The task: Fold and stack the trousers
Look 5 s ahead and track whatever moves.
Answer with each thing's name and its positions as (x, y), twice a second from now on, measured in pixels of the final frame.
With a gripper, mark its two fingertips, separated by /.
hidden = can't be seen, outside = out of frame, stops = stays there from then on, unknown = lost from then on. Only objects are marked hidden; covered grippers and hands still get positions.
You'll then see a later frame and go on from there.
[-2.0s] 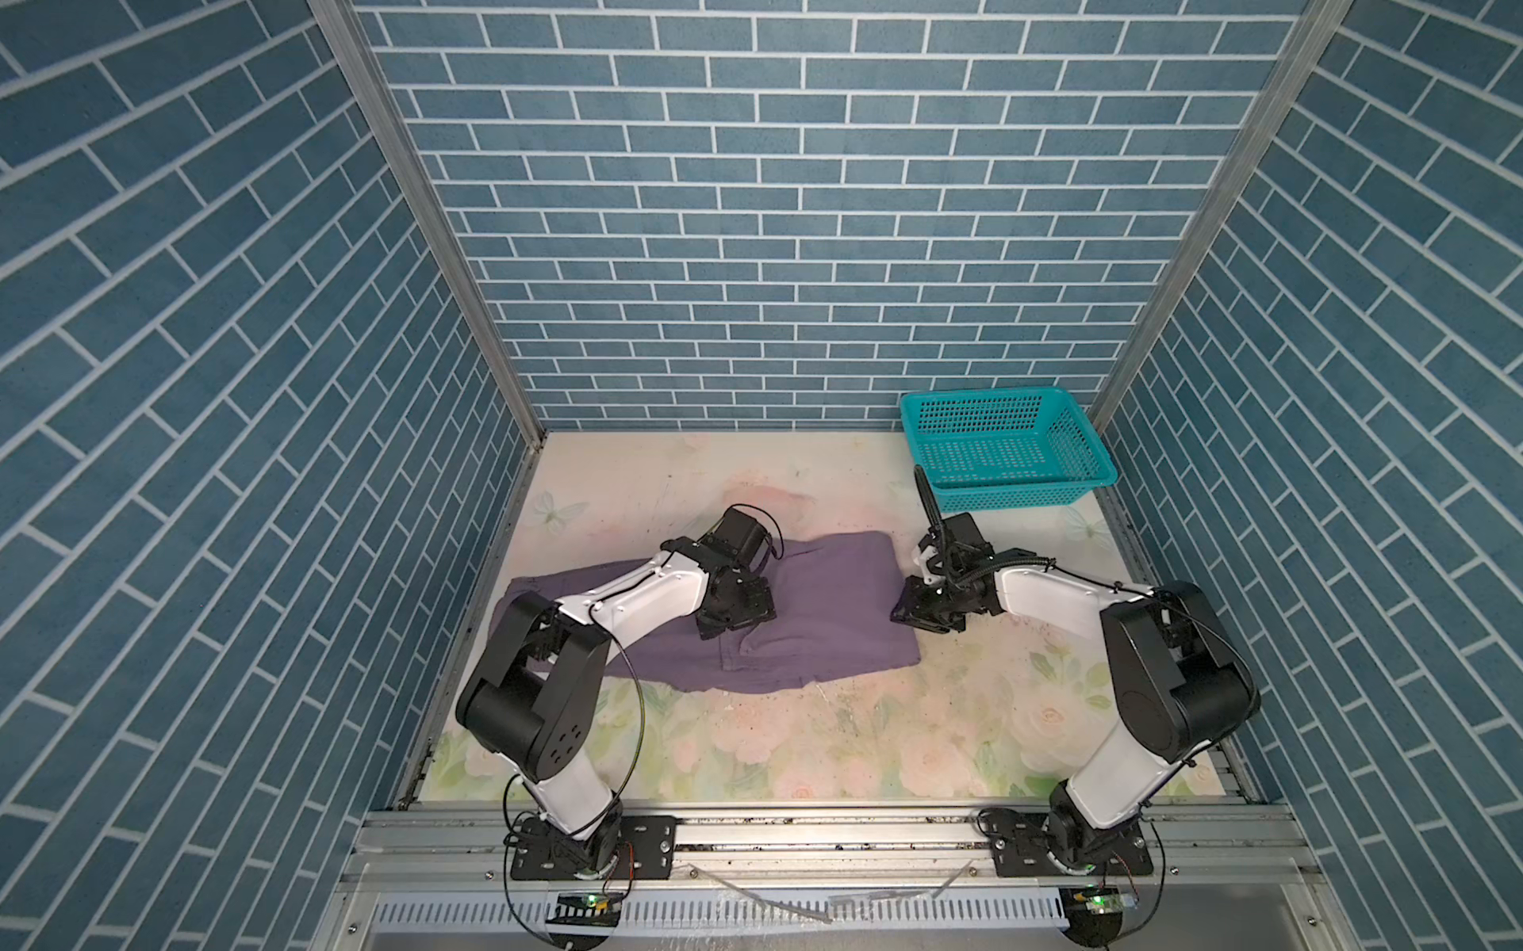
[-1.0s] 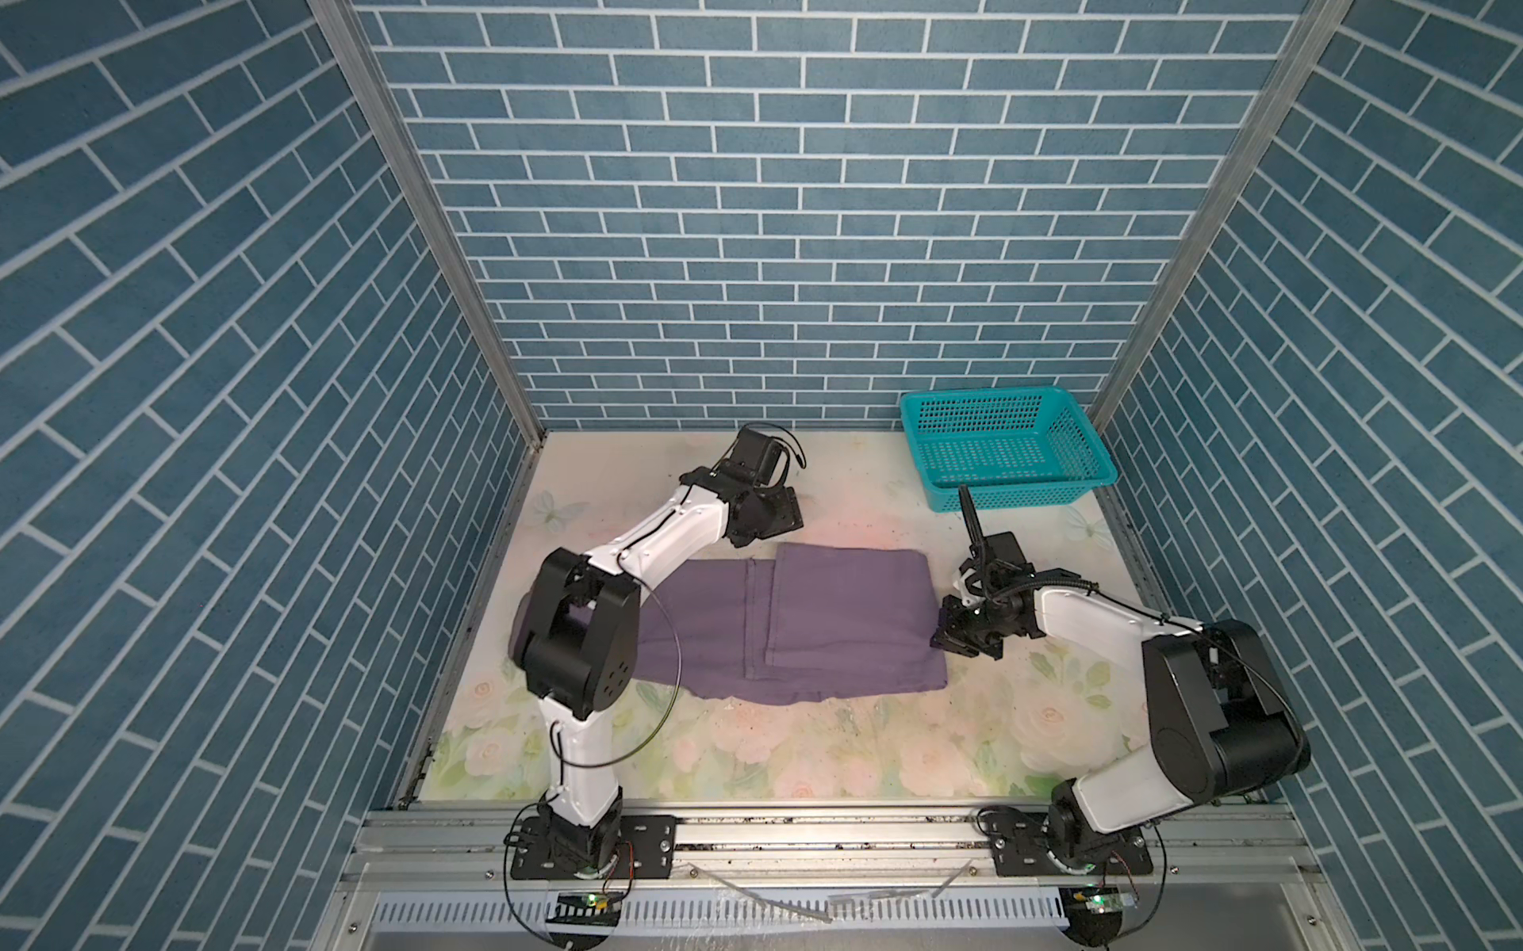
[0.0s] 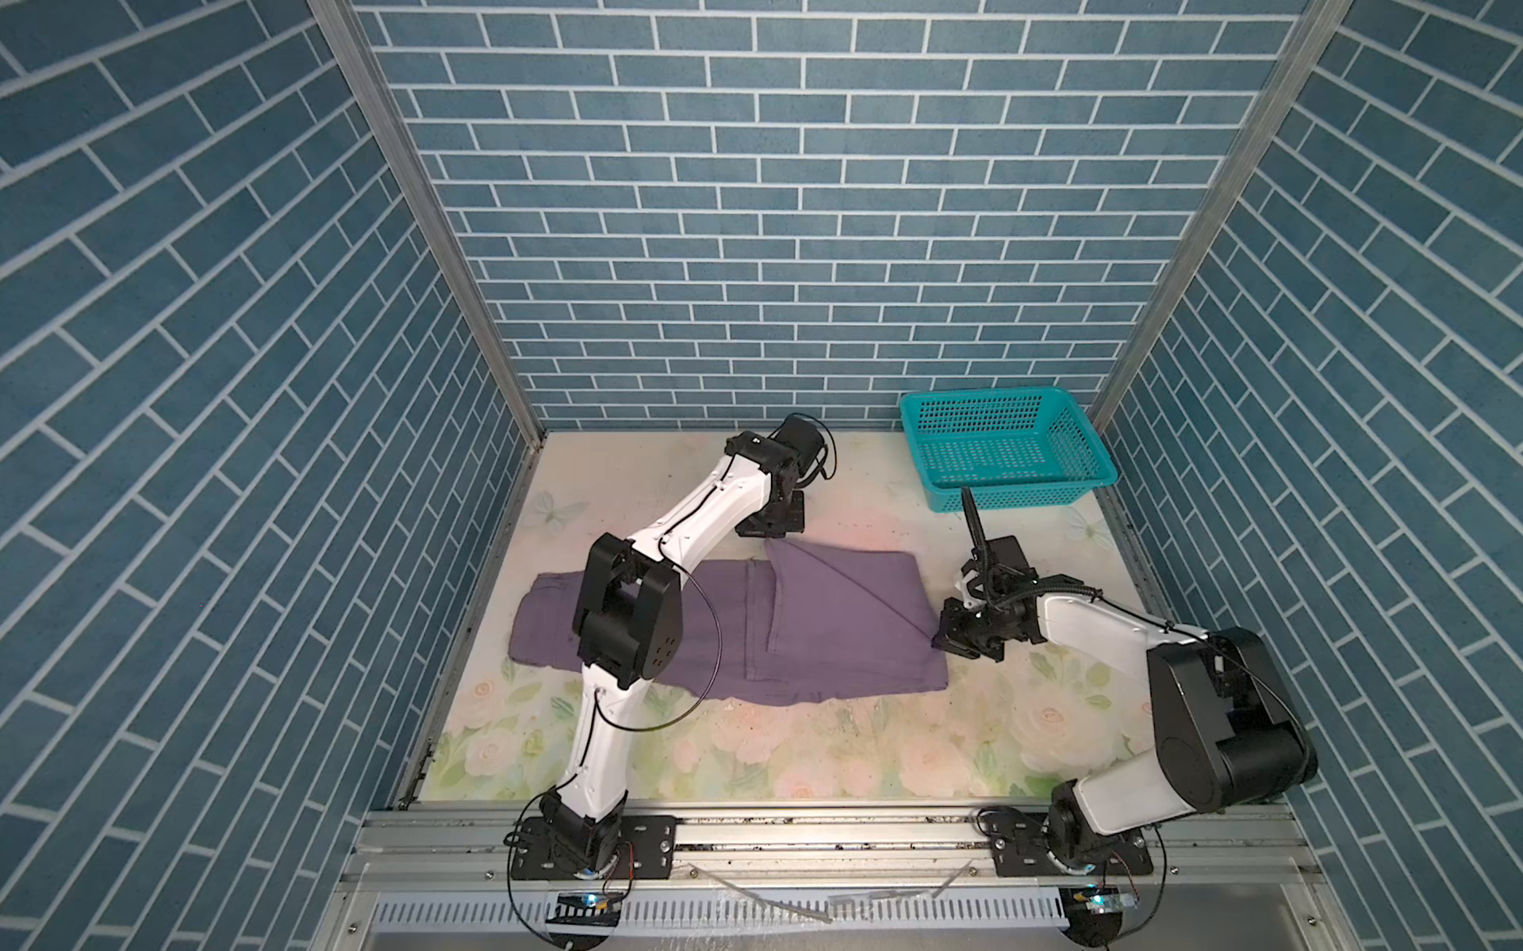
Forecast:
purple trousers: (745, 623) (750, 628) (750, 628) (750, 628) (748, 628) (744, 628) (747, 628) (759, 629) (771, 630) (776, 625) (776, 618)
robot's left gripper: (767, 531)/(769, 531) (721, 534)/(751, 536) (742, 546)/(767, 545) (773, 651)/(803, 652) (788, 640)/(789, 640) (757, 643)/(758, 643) (735, 667)/(777, 666) (698, 598)/(725, 594) (652, 633)/(681, 623) (632, 636)/(664, 623) (632, 640)/(665, 625)
robot's right gripper: (936, 645)/(936, 645) (941, 652)/(947, 655) (941, 632)/(963, 641) (945, 612)/(964, 619) (947, 612)/(966, 620) (943, 610)/(961, 617) (935, 609)/(959, 620) (910, 605)/(931, 617) (918, 619)/(918, 619) (1009, 583)/(1010, 583) (931, 532)/(932, 532)

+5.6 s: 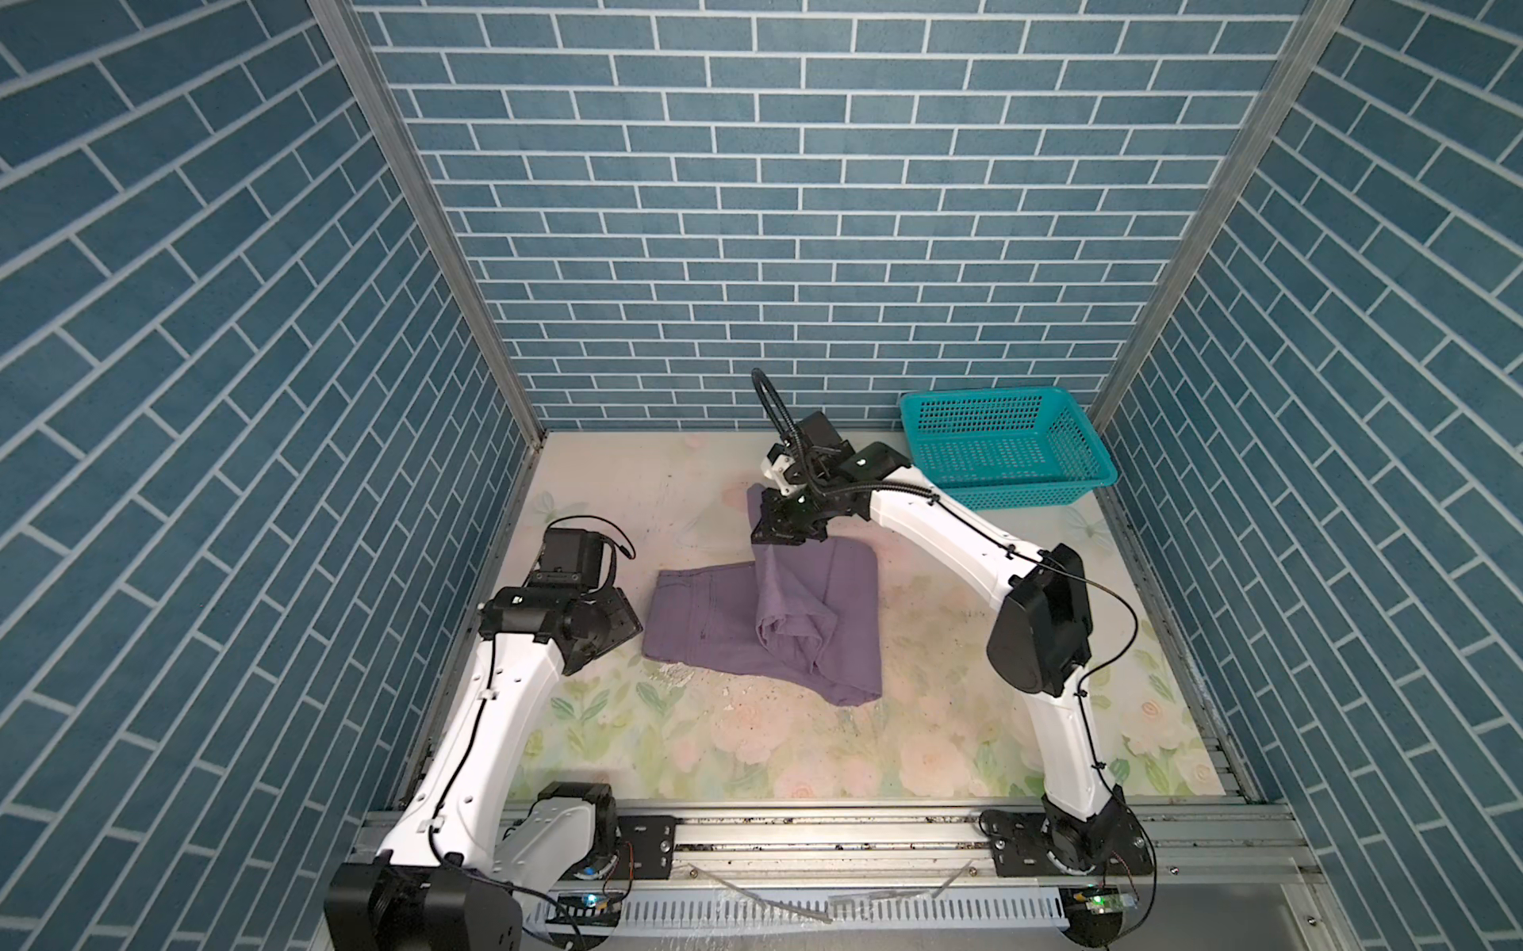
purple trousers: (776, 609) (770, 616) (767, 620) (769, 618) (771, 618) (754, 616) (752, 616) (752, 616) (738, 611) stops
robot's left gripper: (590, 647)/(629, 623) (589, 653)/(630, 628) (624, 646)/(669, 622) (658, 638)/(693, 621) (683, 627)/(685, 626) (639, 611)/(667, 596) (630, 614)/(644, 605) (685, 628)/(693, 623) (648, 616)/(655, 611) (632, 580)/(668, 564) (714, 620)/(772, 615)
robot's right gripper: (753, 538)/(754, 539) (693, 571)/(694, 571) (679, 561)/(695, 563) (825, 587)/(825, 587) (857, 608)/(857, 608) (865, 607)/(865, 607) (857, 610)/(857, 610) (828, 656)/(828, 656) (807, 648)/(807, 648) (833, 580)/(833, 580) (919, 530)/(981, 528)

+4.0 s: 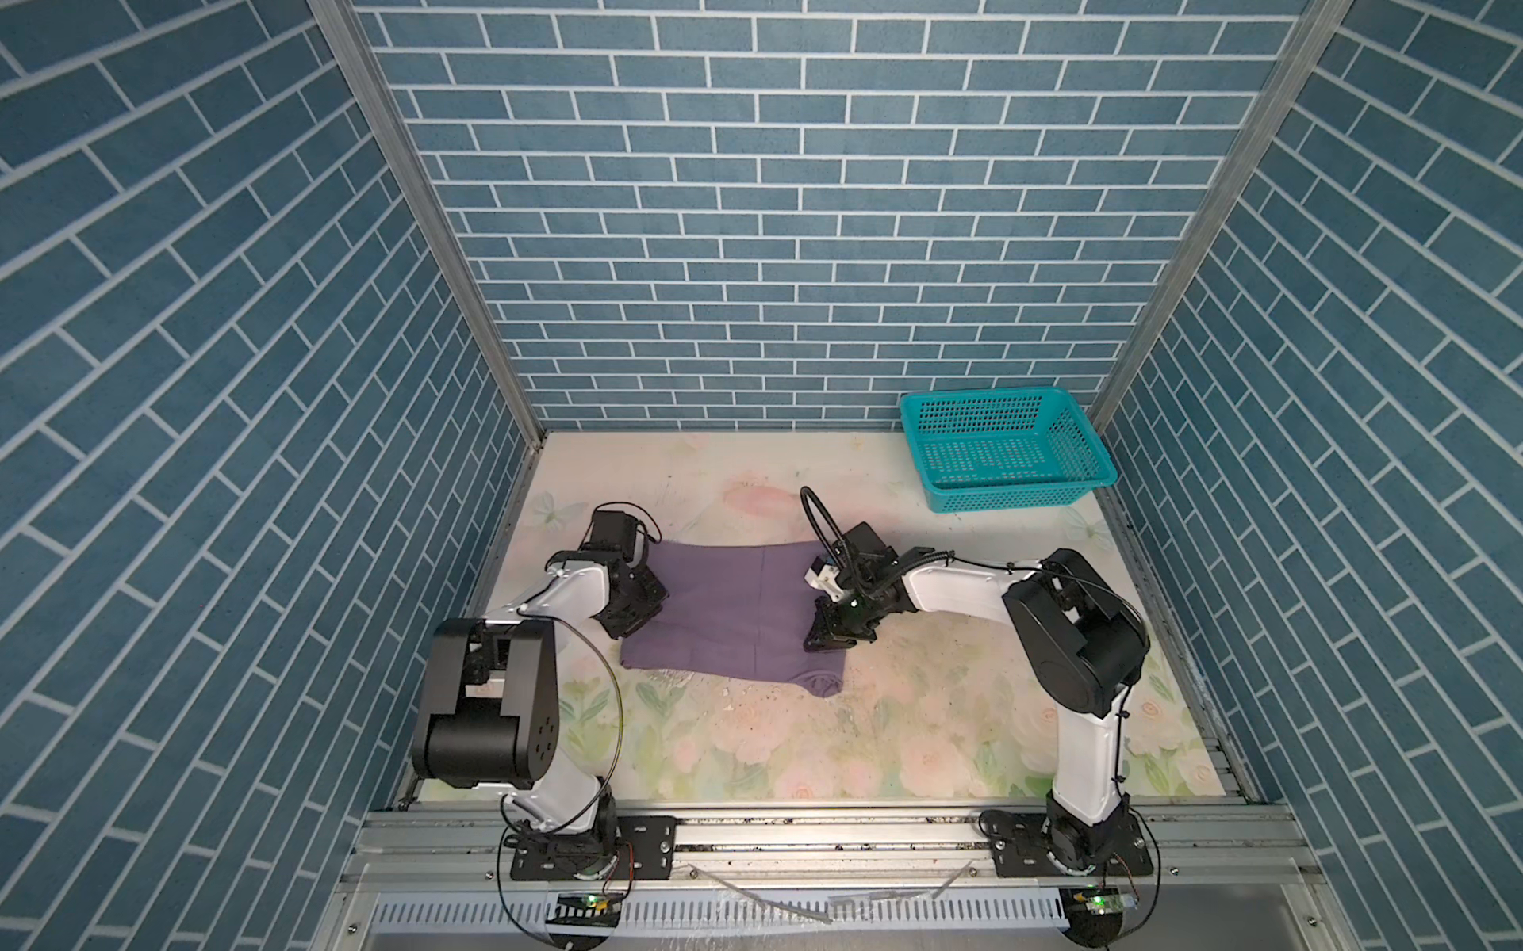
purple trousers: (738, 611) (735, 609) (732, 607) (728, 602) (664, 563) (659, 563) (659, 563) (640, 543) (626, 526) stops
robot's left gripper: (648, 616)/(655, 611) (632, 580)/(668, 564) (714, 620)/(772, 615) (708, 621)/(762, 606) (642, 578)/(692, 556) (676, 593)/(734, 584) (699, 626)/(737, 618) (672, 590)/(698, 580) (665, 575)/(707, 562) (599, 592)/(644, 566) (616, 582)/(647, 559)
robot's right gripper: (807, 648)/(807, 648) (833, 580)/(833, 580) (919, 530)/(981, 528) (958, 523)/(1025, 528) (959, 530)/(1025, 534) stops

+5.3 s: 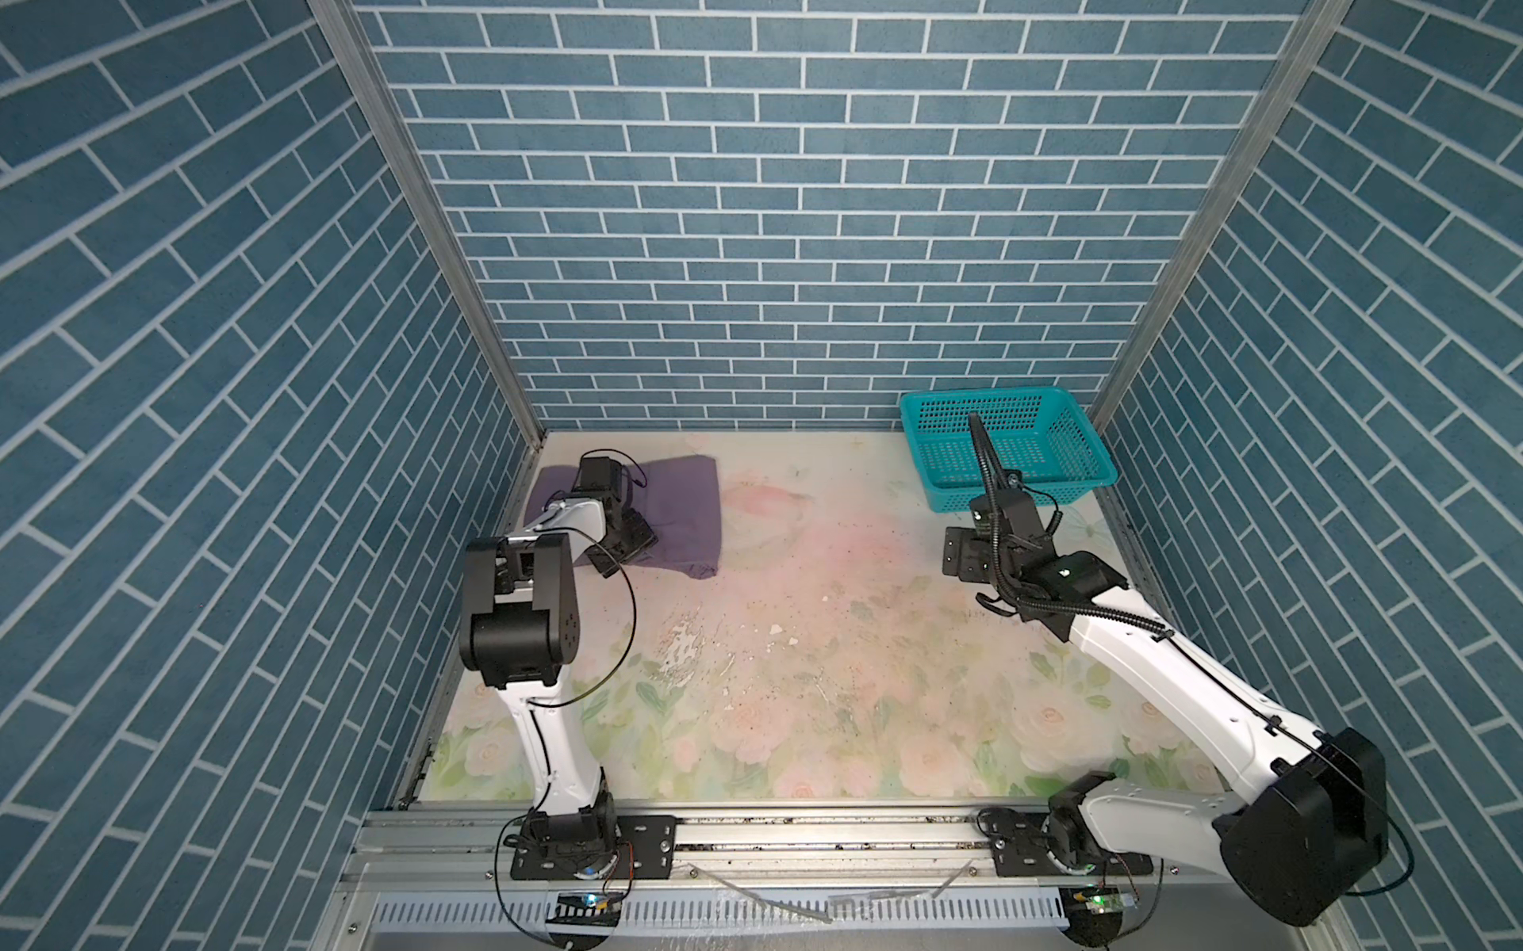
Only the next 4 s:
robot's left gripper: (621, 564)/(648, 544) (620, 538)/(652, 518) (597, 547)/(646, 519) (535, 553)/(597, 518) (516, 616)/(575, 575) (532, 600)/(597, 578) (545, 601)/(606, 582) (569, 592)/(628, 580) (586, 557)/(645, 553)
robot's right gripper: (955, 540)/(1017, 545) (955, 538)/(1017, 543) (961, 529)/(1025, 533) (1052, 488)/(1133, 502) (1033, 524)/(1110, 528) (1040, 551)/(1108, 561) (1071, 588)/(1133, 613) (1059, 573)/(1117, 594) (1055, 571)/(1113, 591)

